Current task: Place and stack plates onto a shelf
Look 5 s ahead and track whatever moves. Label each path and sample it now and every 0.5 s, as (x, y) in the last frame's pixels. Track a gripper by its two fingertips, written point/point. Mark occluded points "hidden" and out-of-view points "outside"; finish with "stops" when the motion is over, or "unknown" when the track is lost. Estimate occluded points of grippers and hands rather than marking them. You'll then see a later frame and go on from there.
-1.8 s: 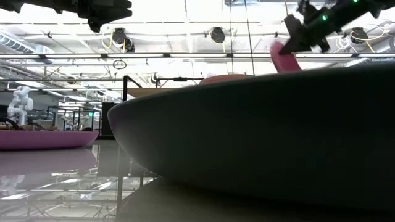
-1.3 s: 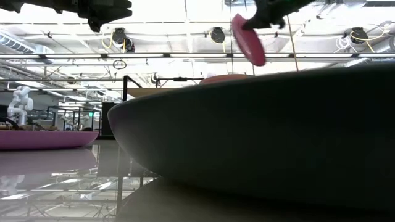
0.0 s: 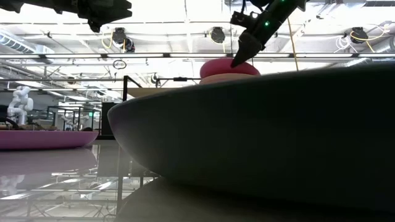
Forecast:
robot's left gripper: (132, 14)/(131, 6) (132, 14)/(131, 7) (132, 19)/(131, 12) (138, 46)/(137, 42) (124, 84)/(122, 82) (105, 105)/(105, 105) (98, 123)/(91, 126) (56, 126)/(54, 125) (61, 125)/(58, 126) (56, 131)/(53, 132) (72, 118)/(70, 116)
robot's right gripper: (234, 67)/(235, 66) (233, 65)/(235, 64) (239, 17)/(241, 22) outside/(240, 7) outside/(242, 3) outside/(242, 3) outside/(242, 6) outside/(242, 6) (243, 0)/(242, 9) stops

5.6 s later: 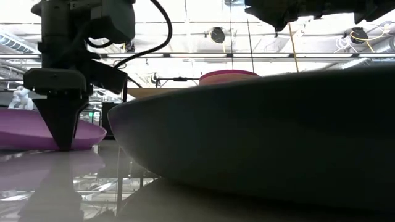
purple plate: (38, 130) (68, 121) (114, 93) (185, 38) (214, 31) (225, 45) (228, 66) (227, 72) stops
robot's left gripper: (70, 146)/(67, 149) (63, 140)/(62, 140) (107, 59)/(106, 59) (168, 35)/(168, 35) (202, 31)/(202, 31) (213, 57)/(213, 57) (215, 62)/(215, 64) (211, 54)/(210, 61) outside outside (153, 5)/outside
robot's right gripper: (243, 4)/(242, 12) (243, 5)/(242, 12) (242, 5)/(243, 13) outside outside outside outside outside outside outside outside

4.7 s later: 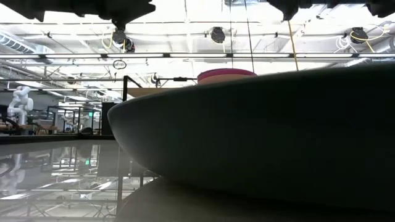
dark green plate: hidden hidden hidden hidden hidden hidden hidden hidden (296, 89) (255, 52) (224, 43)
robot's left gripper: (155, 7)/outside (152, 8)/outside (152, 12)/(149, 3) (152, 14)/(149, 5) (152, 14)/(149, 5) (152, 15)/(148, 6) (152, 15)/(148, 6) (152, 15)/(148, 6) (131, 3)/outside (120, 10)/outside (120, 20)/(120, 14)
robot's right gripper: outside outside (294, 45)/(291, 54) (334, 104)/(333, 109) (337, 125)/(339, 128) (341, 137)/(342, 140) (346, 146)/(347, 147) (347, 139)/(347, 139) (301, 73)/(301, 73) (258, 4)/(258, 4) outside

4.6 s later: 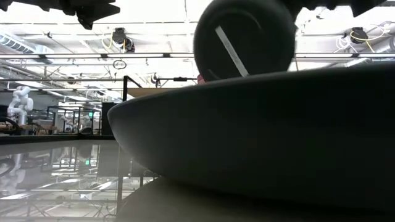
dark green plate: (244, 43) (219, 43) (195, 43) (177, 52) (171, 69) (167, 67) (168, 78) (167, 79) stops
robot's left gripper: (120, 10)/(115, 0) (120, 22)/(119, 17) (119, 25)/(119, 20) (119, 25)/(119, 20) (119, 25)/(119, 20) (119, 25)/(119, 20) (119, 24)/(119, 20) (119, 25)/(119, 20) (120, 24)/(116, 16) (132, 39)/(124, 31) (54, 95)/(25, 81)
robot's right gripper: outside outside (181, 10)/(181, 10) (174, 44)/(174, 44) (165, 62)/(165, 62) (164, 63)/(164, 63) (166, 69)/(167, 69) (165, 69)/(168, 69) (166, 11)/(169, 13) outside outside

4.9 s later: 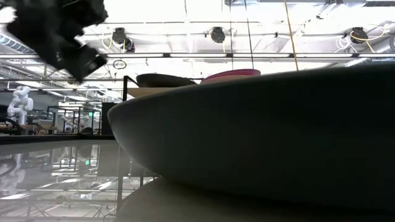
purple plate: hidden hidden hidden hidden (98, 64) (146, 54) (169, 63) (167, 76) stops
robot's left gripper: (82, 81)/(60, 69) (10, 122)/outside (1, 145)/outside outside (104, 66)/(103, 66) (156, 28)/(156, 28) (155, 66)/(156, 65) (155, 63)/(157, 62) outside outside (127, 0)/outside
robot's right gripper: outside outside outside outside outside outside outside outside outside outside/(263, 2) outside/(379, 105)

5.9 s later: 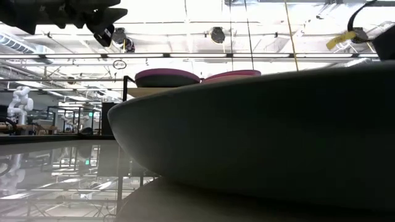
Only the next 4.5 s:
beige plate: hidden hidden (380, 38) (293, 24) (199, 10) (182, 31) (171, 60) (168, 74) stops
robot's left gripper: (126, 11)/(120, 1) (130, 18)/(124, 9) (131, 21)/(126, 12) (131, 21)/(126, 12) (132, 20)/(126, 11) (132, 18)/(127, 9) (132, 21)/(126, 13) (130, 26)/(125, 17) (131, 18)/(121, 12) (142, 20)/(119, 23)
robot's right gripper: outside outside outside (256, 24)/(256, 24) (222, 8)/(222, 8) (200, 45)/(200, 45) (198, 61)/(199, 62) (199, 37)/(205, 44) outside outside

